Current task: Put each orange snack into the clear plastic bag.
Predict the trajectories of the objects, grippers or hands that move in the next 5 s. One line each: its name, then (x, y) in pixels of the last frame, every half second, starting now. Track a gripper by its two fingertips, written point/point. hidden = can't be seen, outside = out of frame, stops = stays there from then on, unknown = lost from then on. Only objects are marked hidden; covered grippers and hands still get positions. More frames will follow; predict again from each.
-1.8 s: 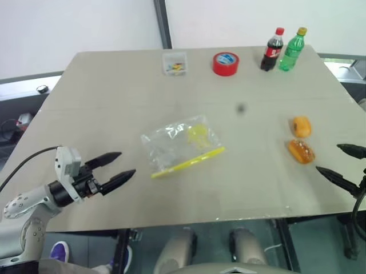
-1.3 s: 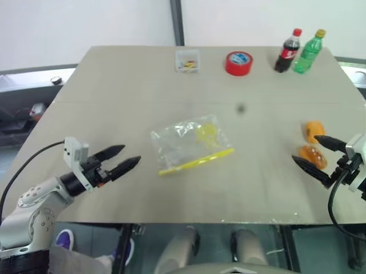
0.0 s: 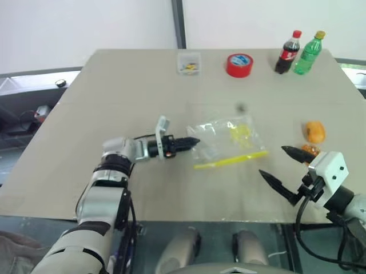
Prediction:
clear plastic bag with yellow zipper: (227, 142) (229, 138) (227, 132) (222, 123) (215, 116) (208, 109) (209, 108) (210, 108) (215, 108) (213, 111) (213, 111)
orange bread roll with seeds: (312, 156) (310, 155) (308, 153) (306, 152) hidden hidden hidden (305, 150) hidden (299, 146) (299, 146)
small orange bun: (315, 132) (312, 130) (309, 128) (307, 127) (307, 126) (306, 125) (306, 125) (305, 125) (304, 125) (300, 124) (300, 123)
left gripper: (200, 140)/(200, 142) (205, 134)/(205, 136) (210, 125)/(210, 127) (209, 115)/(209, 117) (203, 114)/(209, 124) (197, 113)/(209, 131) (198, 114)/(206, 127) (200, 116)/(202, 119) (194, 110)/(196, 114) (196, 112)/(198, 115) (197, 113)/(200, 116)
right gripper: (281, 147)/(259, 170) (270, 145)/(254, 162) (261, 140)/(252, 150) (253, 131)/(251, 136) (244, 117)/(242, 121) (235, 103)/(233, 107) (232, 102)/(229, 105) (231, 104)/(229, 107) (238, 112)/(235, 115) (213, 109)/(212, 111) (207, 110)/(206, 112)

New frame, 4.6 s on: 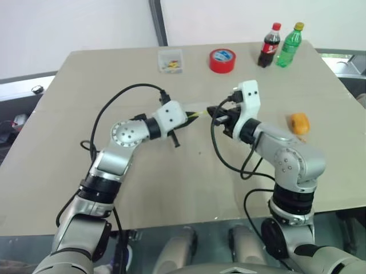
clear plastic bag with yellow zipper: (213, 111) (214, 111) (215, 113) (218, 118) (214, 119) (211, 115) (208, 111) (208, 111) (207, 116) (206, 122) (217, 125)
orange bread roll with seeds: (299, 146) (299, 146) (299, 146) (300, 147) (304, 148) hidden hidden (303, 149) (271, 138) (218, 120) (230, 124)
left gripper: (196, 112)/(198, 116) (197, 113)/(200, 116) (199, 115)/(201, 119) (201, 121)/(203, 124) (199, 123)/(201, 127) (196, 121)/(198, 124) (194, 118)/(196, 122) (194, 119)/(197, 122) (197, 124)/(200, 127) (201, 131)/(203, 134) (202, 126)/(204, 130)
right gripper: (208, 107)/(207, 110) (207, 111)/(206, 112) (209, 114)/(209, 116) (215, 119)/(214, 122) (238, 115)/(232, 123) (256, 111)/(241, 125) (273, 107)/(250, 127) (304, 136)/(289, 147) (277, 134)/(266, 144) (224, 120)/(216, 129) (237, 118)/(221, 131)

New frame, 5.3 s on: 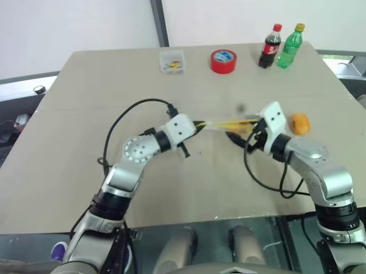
clear plastic bag with yellow zipper: (226, 125) (231, 116) (226, 112) (216, 117) (218, 117) (218, 116) (216, 117) (214, 117) (212, 117) (211, 117) (206, 119)
orange bread roll with seeds: (240, 127) (239, 122) (226, 117) (222, 111) (223, 111) (222, 110) (221, 110) (220, 110) (220, 110) (218, 110) (211, 111)
small orange bun: (300, 123) (300, 123) (300, 123) (301, 124) (304, 125) (302, 124) (289, 122) (269, 120) (249, 118) (228, 128) (206, 123)
left gripper: (204, 121)/(206, 124) (206, 111)/(208, 115) (203, 113)/(205, 116) (200, 126)/(203, 129) (200, 124)/(202, 128) (198, 124)/(200, 128) (197, 124)/(199, 128) (196, 124)/(198, 127) (195, 123)/(197, 127) (197, 125)/(199, 128) (195, 132)/(197, 135)
right gripper: (247, 117)/(225, 132) (240, 109)/(220, 122) (231, 112)/(213, 127) (252, 119)/(239, 137) (296, 117)/(288, 129) (308, 116)/(300, 128) (294, 117)/(283, 127) (274, 117)/(264, 125) (253, 117)/(245, 124) (236, 127)/(226, 134) (219, 117)/(208, 129)

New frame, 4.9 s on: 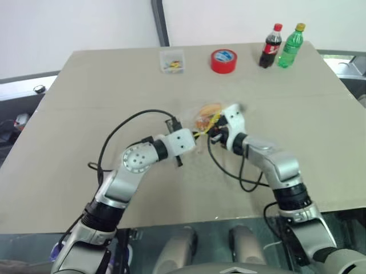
clear plastic bag with yellow zipper: (206, 119) (205, 120) (203, 119) (202, 118) (214, 83) (223, 116) (220, 118) (218, 120) (216, 120) stops
orange bread roll with seeds: (210, 111) (211, 111) (209, 111) (209, 110) (224, 81) (230, 112) (230, 114) (229, 117) (228, 118) stops
small orange bun: (206, 122) (208, 126) (208, 121) (208, 120) (223, 91) (230, 119) (227, 122) (223, 125) (222, 126) stops
left gripper: (197, 132)/(200, 136) (186, 128)/(189, 131) (184, 123)/(186, 126) (184, 123)/(186, 126) (187, 65)/(189, 68) (200, 116)/(201, 120) (201, 119)/(202, 123) (202, 121)/(204, 125) (202, 121)/(203, 125) (201, 122)/(202, 126) (196, 119)/(197, 123)
right gripper: (216, 118)/(206, 130) (232, 114)/(216, 126) (244, 108)/(233, 132) (232, 117)/(232, 121) (252, 60)/(250, 64) (260, 116)/(259, 120) (239, 116)/(237, 125) (218, 117)/(216, 130) (206, 118)/(204, 129) (208, 120)/(207, 126) (227, 120)/(226, 125)

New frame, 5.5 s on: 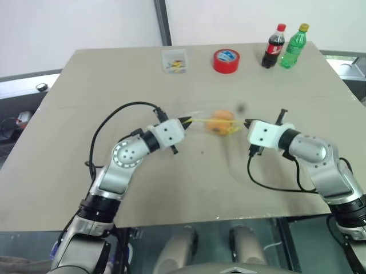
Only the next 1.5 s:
clear plastic bag with yellow zipper: (213, 122) (215, 91) (216, 126) (220, 134)
orange bread roll with seeds: (223, 117) (228, 92) (227, 115) (228, 123)
small orange bun: (218, 127) (219, 99) (221, 126) (220, 134)
left gripper: (191, 117)/(192, 121) (189, 74)/(190, 78) (195, 139)/(197, 143) (164, 135)/(177, 156)
right gripper: (245, 120)/(244, 124) (255, 71)/(253, 75) (255, 136)/(252, 141) (291, 129)/(270, 150)

